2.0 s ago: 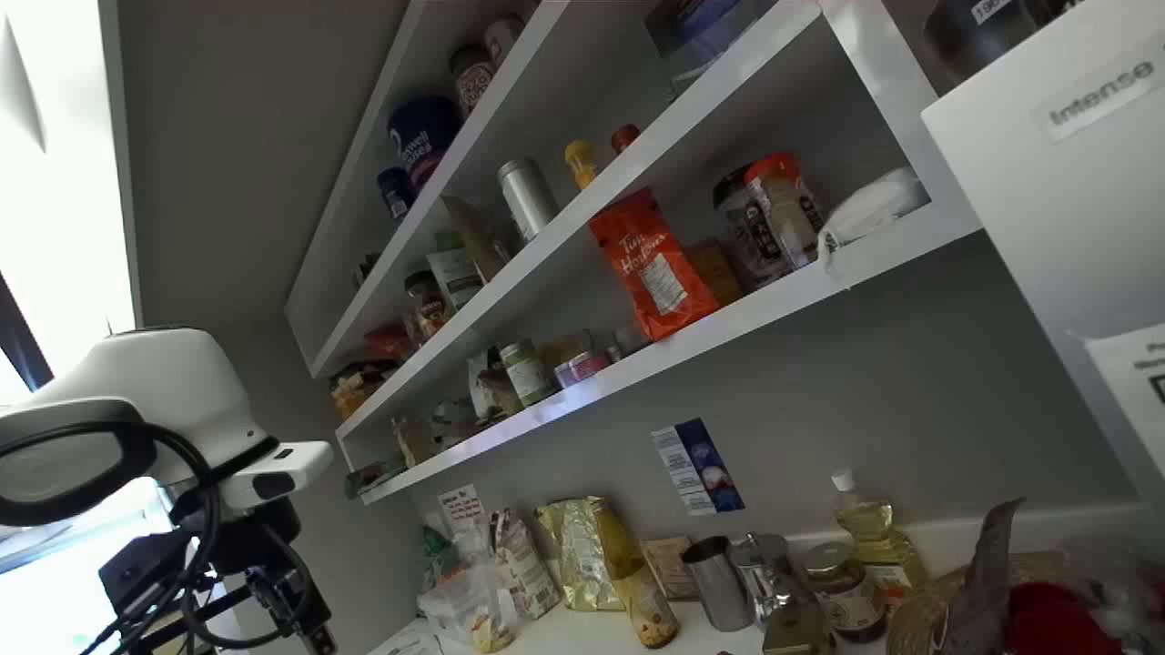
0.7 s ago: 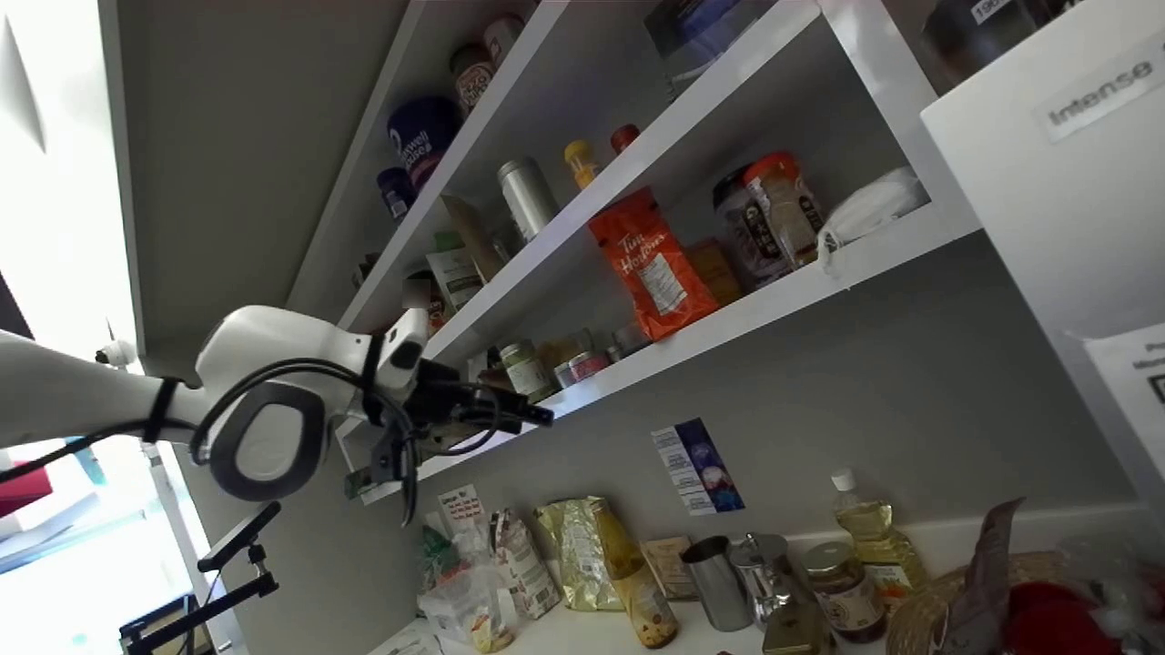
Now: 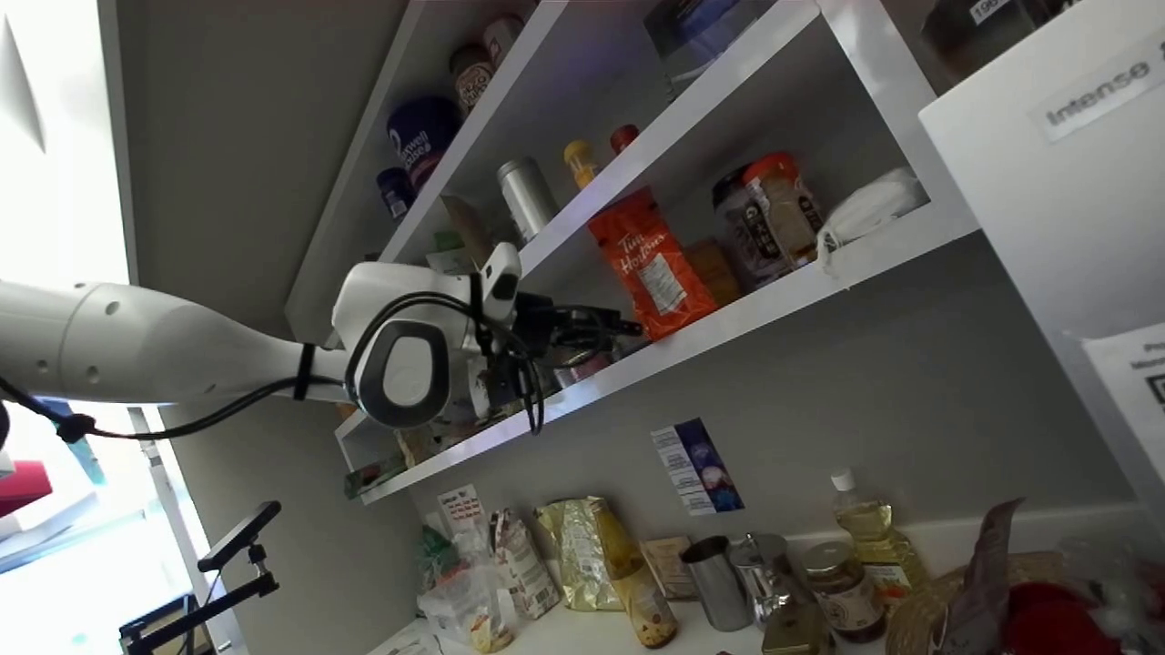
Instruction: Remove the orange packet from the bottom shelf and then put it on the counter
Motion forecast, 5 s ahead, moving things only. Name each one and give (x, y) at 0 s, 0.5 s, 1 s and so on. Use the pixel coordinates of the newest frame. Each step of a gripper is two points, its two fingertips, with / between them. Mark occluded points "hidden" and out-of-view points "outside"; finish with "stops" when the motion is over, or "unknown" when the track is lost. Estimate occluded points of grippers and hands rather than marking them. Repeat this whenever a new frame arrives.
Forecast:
orange coffee packet: (652, 266) (652, 266) (652, 266) (652, 266) (650, 267) (636, 276) (576, 338) (476, 462) (366, 604) (286, 646) hidden
gripper: (644, 330)/(614, 344) (602, 254)/(576, 274) (629, 265)/(602, 283) (654, 283)/(630, 298) (657, 287)/(649, 293) (641, 293)/(640, 294) (578, 341)/(577, 341) (475, 483)/(475, 484) (348, 631)/(347, 631) outside outside

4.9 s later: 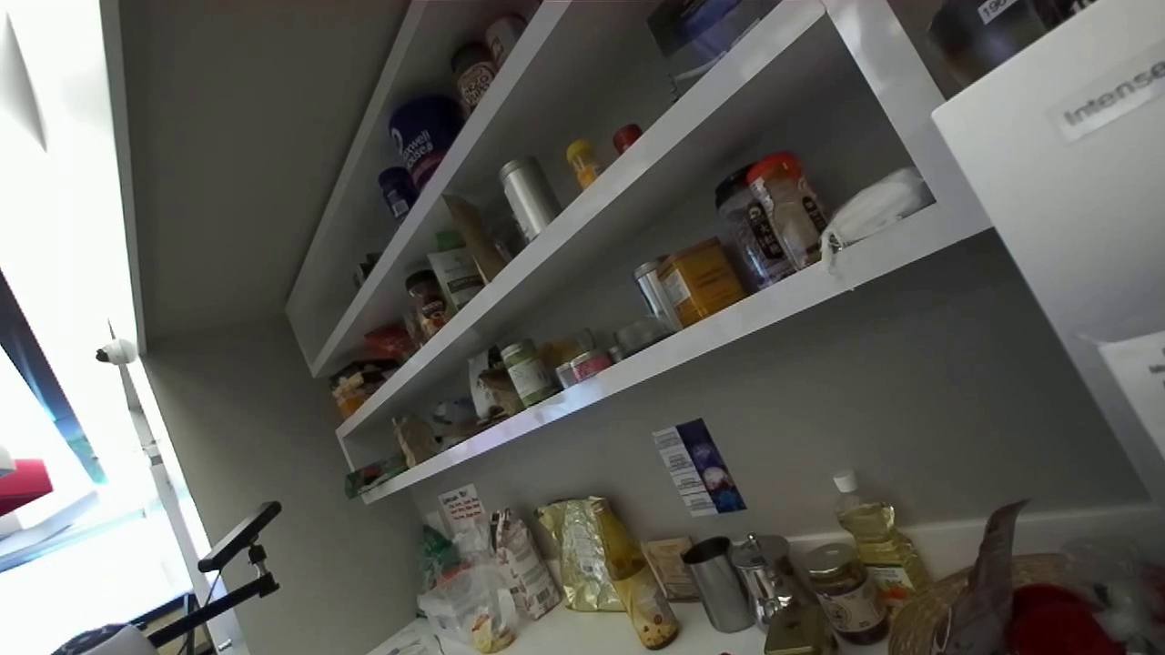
orange coffee packet: hidden hidden (339, 650) (342, 644) (361, 643) (402, 636) (425, 635) (423, 641) stops

